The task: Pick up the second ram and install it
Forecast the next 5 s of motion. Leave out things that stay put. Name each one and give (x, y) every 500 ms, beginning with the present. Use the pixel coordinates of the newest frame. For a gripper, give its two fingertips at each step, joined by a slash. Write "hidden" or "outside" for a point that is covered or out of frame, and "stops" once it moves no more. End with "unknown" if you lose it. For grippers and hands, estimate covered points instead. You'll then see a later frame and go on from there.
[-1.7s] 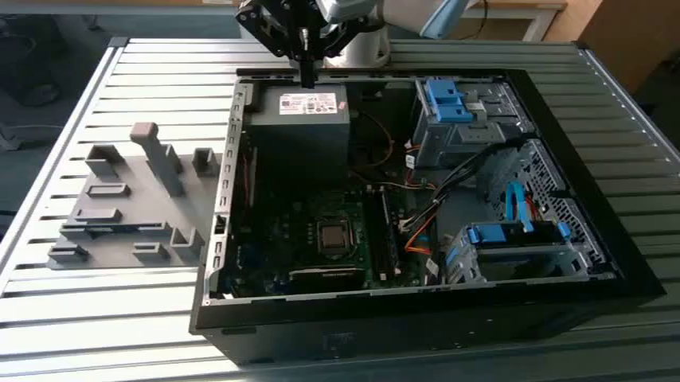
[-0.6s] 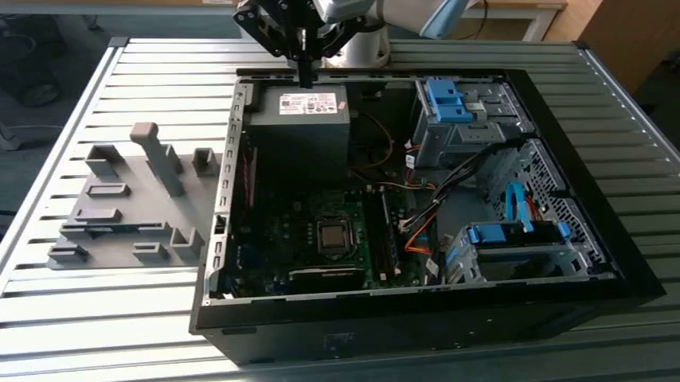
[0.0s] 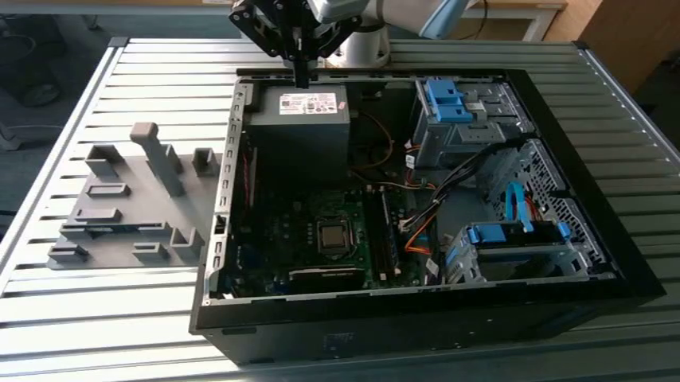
gripper: (303, 86)/(303, 86) (299, 86)/(298, 86) (295, 86)/(295, 86) (292, 87)/(292, 86) (290, 87)/(289, 87) (288, 87)/(287, 87) (286, 87)/(286, 87) (284, 87)/(284, 87) stops

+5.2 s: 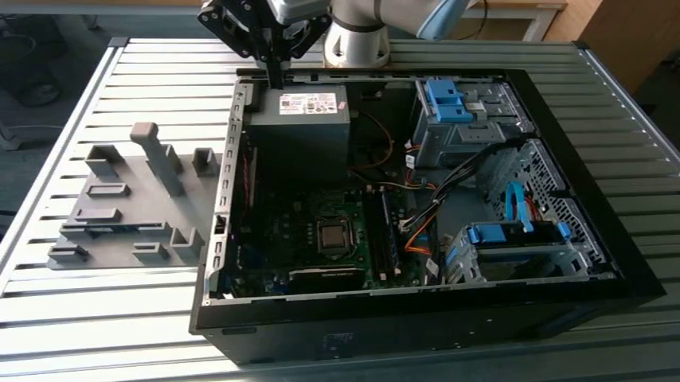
gripper: (279, 87)/(279, 87) (278, 87)/(277, 87) (276, 87)/(276, 87) (275, 87)/(274, 87) (273, 87)/(273, 87) (272, 87)/(271, 87) (270, 88)/(270, 88) (268, 88)/(268, 88) (265, 88)/(265, 88) (262, 88)/(261, 88) (258, 88)/(257, 88)

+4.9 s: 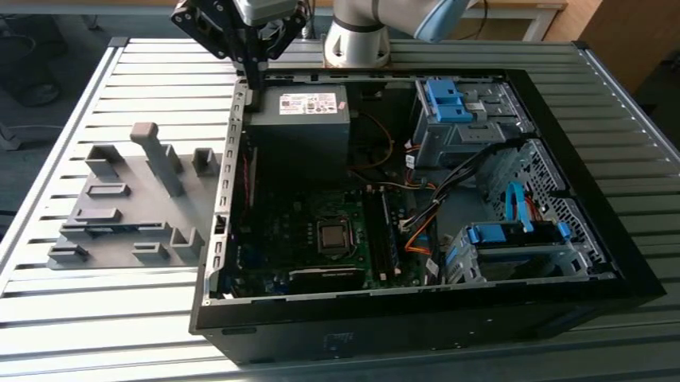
gripper: (259, 88)/(258, 88) (256, 88)/(255, 88) (253, 88)/(253, 88) (250, 88)/(250, 88) (248, 89)/(248, 89) (246, 89)/(245, 89) (244, 89)/(244, 89) (243, 89)/(242, 89) (241, 89)/(240, 89) stops

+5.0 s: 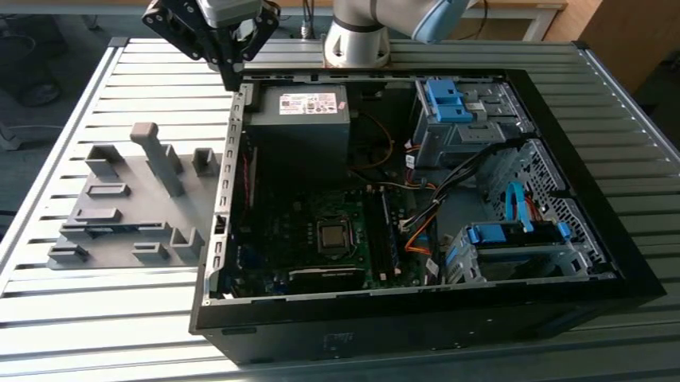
gripper: (236, 89)/(236, 89) (233, 89)/(233, 89) (230, 89)/(230, 89) (227, 89)/(227, 89) (225, 89)/(224, 89) (222, 90)/(221, 90) (219, 90)/(219, 90) (216, 90)/(216, 90) (213, 90)/(212, 90) (209, 90)/(209, 90) (206, 90)/(206, 90)

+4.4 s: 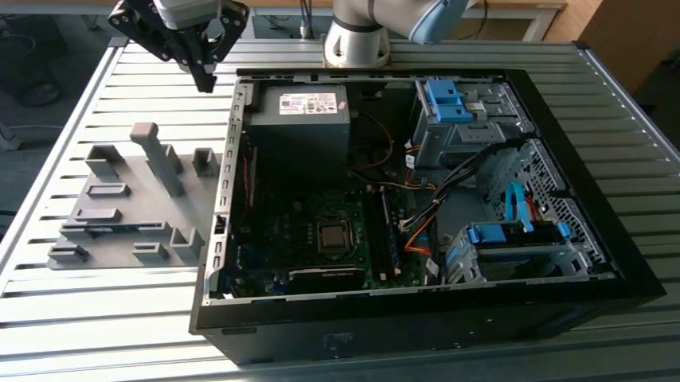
gripper: (210, 90)/(209, 90) (207, 90)/(206, 90) (204, 90)/(203, 90) (201, 90)/(200, 90) (199, 91)/(198, 91) (196, 91)/(195, 91) (194, 91)/(193, 91) (191, 91)/(191, 91) (188, 91)/(188, 91) stops

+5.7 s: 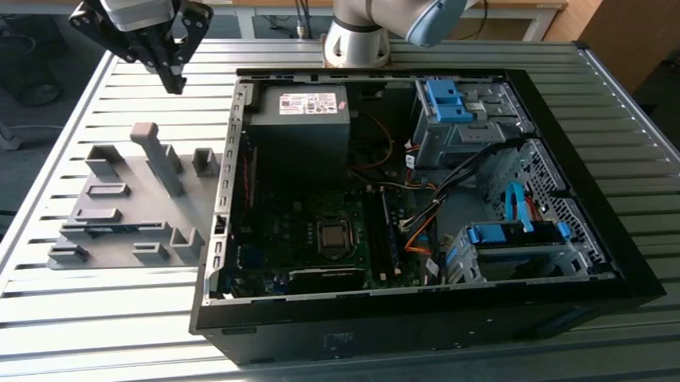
gripper: (180, 91)/(179, 91) (177, 91)/(177, 91) (175, 92)/(174, 92) (172, 92)/(171, 92) (169, 92)/(169, 92) (167, 92)/(166, 92) (164, 92)/(163, 92) (162, 92)/(161, 92) (160, 92)/(159, 92) stops

